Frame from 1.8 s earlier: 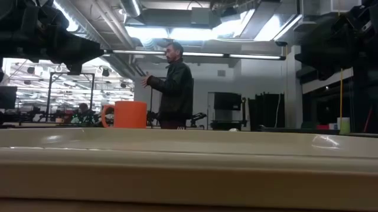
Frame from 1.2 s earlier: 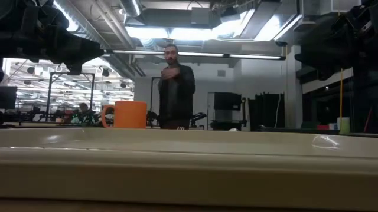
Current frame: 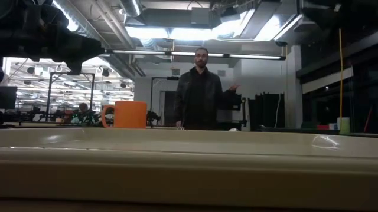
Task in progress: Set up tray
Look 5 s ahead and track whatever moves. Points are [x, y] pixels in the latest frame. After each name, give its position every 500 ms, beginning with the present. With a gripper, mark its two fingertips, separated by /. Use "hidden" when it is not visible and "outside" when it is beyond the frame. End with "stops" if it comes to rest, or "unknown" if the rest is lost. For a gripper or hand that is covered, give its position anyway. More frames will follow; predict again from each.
orange mug: [127, 115] [127, 115] [127, 115] [127, 115] [127, 115] [127, 115] [127, 115] [126, 115] [143, 87] [130, 78] [107, 101]
robot's left gripper: [106, 51]/[103, 45] [102, 20]/[101, 12] outside [141, 40]/[143, 36] [111, 79]/[115, 76] [102, 96]/[107, 92] [105, 109]/[112, 105] [106, 118]/[111, 116] [130, 89]/[132, 88] [100, 69]/[101, 67] [78, 97]/[78, 97]
robot's right gripper: outside/[302, 9] outside outside/[305, 7] [297, 0]/[297, 11] outside/[302, 6] [298, 4]/[299, 12] [294, 7]/[296, 15] stops

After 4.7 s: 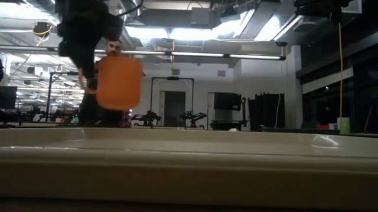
orange mug: [115, 83] [109, 106] [112, 114] stops
dark plate: [299, 132] [299, 132] [299, 132] [299, 132] [299, 132] [299, 132] [299, 132] [293, 118] [281, 96] [244, 70] [190, 42]
robot's left gripper: [86, 80]/[87, 79] [80, 109]/[81, 108] [71, 115]/[73, 113] [74, 77]/[76, 72] [109, 37]/[114, 36] [128, 33]/[134, 31] [128, 33]/[134, 31] [137, 30]/[143, 28] [133, 32]/[139, 30] [122, 38]/[129, 38] [124, 15]/[128, 11]
robot's right gripper: [294, 7]/[295, 14] [294, 7]/[295, 14] [294, 7]/[295, 14] [294, 10]/[295, 17] [305, 81]/[309, 83] [298, 132]/[309, 129] [301, 146]/[307, 140] [302, 142]/[304, 141] [283, 108]/[283, 107] outside outside

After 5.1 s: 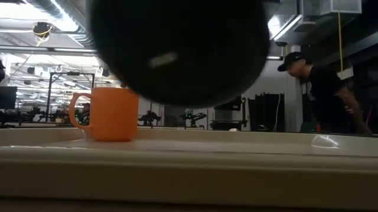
dark plate: [180, 37] [133, 60] [96, 82] [82, 95] [80, 105] [82, 130] [78, 131] stops
robot's left gripper: [123, 13]/[128, 8] [123, 13]/[127, 8] [123, 13]/[127, 8] [123, 13]/[127, 8] [124, 11]/[127, 5] [119, 12]/[122, 6] [46, 3]/outside outside outside outside outside
robot's right gripper: [214, 6]/[213, 8] [144, 31]/[144, 32] [111, 77]/[112, 78] [102, 103]/[103, 104] [89, 100]/[95, 104] [129, 25]/[133, 43] outside [254, 10]/[257, 16] outside/[268, 10] stops

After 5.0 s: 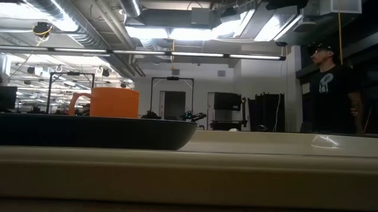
white ribbed bowl: hidden hidden hidden [94, 25] [75, 52] [84, 60] [93, 66] [97, 77] [94, 81] [89, 83] [86, 84]
robot's left gripper: outside outside outside outside [60, 30]/[60, 30] [69, 36]/[68, 36] [85, 44]/[84, 43] [81, 71]/[79, 69] [53, 78]/[35, 64] [59, 61]/[37, 32] outside
robot's right gripper: outside/[267, 10] outside/[267, 10] outside/[267, 10] outside/[269, 11] [270, 1]/[269, 11] [271, 1]/[269, 11] [271, 1]/[269, 11] [272, 2]/[270, 12] [273, 3]/[270, 13] [274, 4]/[271, 14] [301, 31]/[298, 38]

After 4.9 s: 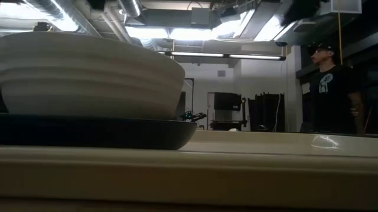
teal cloth napkin: [361, 136] [361, 136] [361, 136] [361, 136] [361, 136] [361, 136] [361, 136] [361, 134] [355, 126] [338, 118] [322, 111]
robot's left gripper: [99, 7]/outside outside outside outside outside outside outside outside outside stops
robot's right gripper: [288, 22]/[285, 29] [335, 73]/[336, 79] [377, 102]/outside [377, 114]/outside [364, 134]/[371, 137] [367, 146]/[364, 148] outside/[374, 151] outside [355, 118]/[355, 118] [317, 67]/[317, 67] [307, 58]/[307, 58]

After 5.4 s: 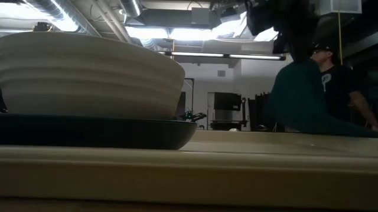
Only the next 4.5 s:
teal cloth napkin: [308, 105] [306, 114] [285, 121] [277, 136] [271, 140] [266, 141] [261, 142] stops
robot's right gripper: [303, 66]/[303, 66] [310, 77]/[310, 77] [250, 79]/[250, 79] [209, 109]/[209, 109] [215, 132]/[215, 132] [205, 124]/[205, 124] [204, 115]/[208, 121] [203, 124]/[205, 127] [213, 133]/[213, 133] [242, 147]/[242, 148]

